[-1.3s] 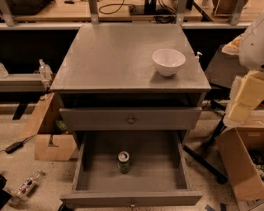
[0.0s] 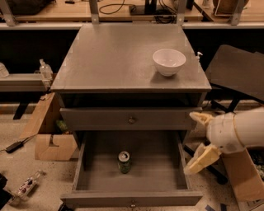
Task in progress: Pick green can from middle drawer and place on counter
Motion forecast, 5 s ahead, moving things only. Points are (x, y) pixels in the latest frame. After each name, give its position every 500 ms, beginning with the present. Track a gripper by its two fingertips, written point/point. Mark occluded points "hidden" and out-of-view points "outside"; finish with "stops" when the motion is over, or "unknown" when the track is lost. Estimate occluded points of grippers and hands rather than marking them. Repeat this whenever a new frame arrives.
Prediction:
green can: (124, 162) (124, 162) (124, 162) (124, 162) (124, 162) (124, 162) (124, 162) (124, 162) (126, 165) (130, 167) (136, 147)
robot gripper: (190, 114)/(185, 171) (186, 114)/(178, 169) (182, 113)/(171, 168) (171, 123)/(159, 174) (159, 133)/(147, 178) (147, 140)/(136, 179) (136, 144)/(127, 175) (125, 147)/(118, 171) (121, 152)/(116, 170) (122, 154)/(119, 169) (127, 132)/(124, 148)

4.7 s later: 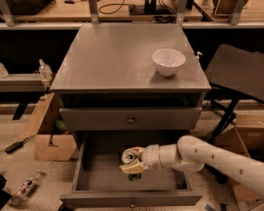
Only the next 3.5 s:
green can: (132, 166) (137, 132) (138, 88) (122, 60) (102, 52) (97, 56) (96, 56) (95, 55)
robot gripper: (123, 153)/(120, 167) (128, 117)/(124, 132) (128, 70)/(125, 86) (112, 42)/(107, 54) (92, 36)/(87, 44) (88, 41)/(82, 49) (87, 41)/(81, 48) (86, 40)/(80, 48)

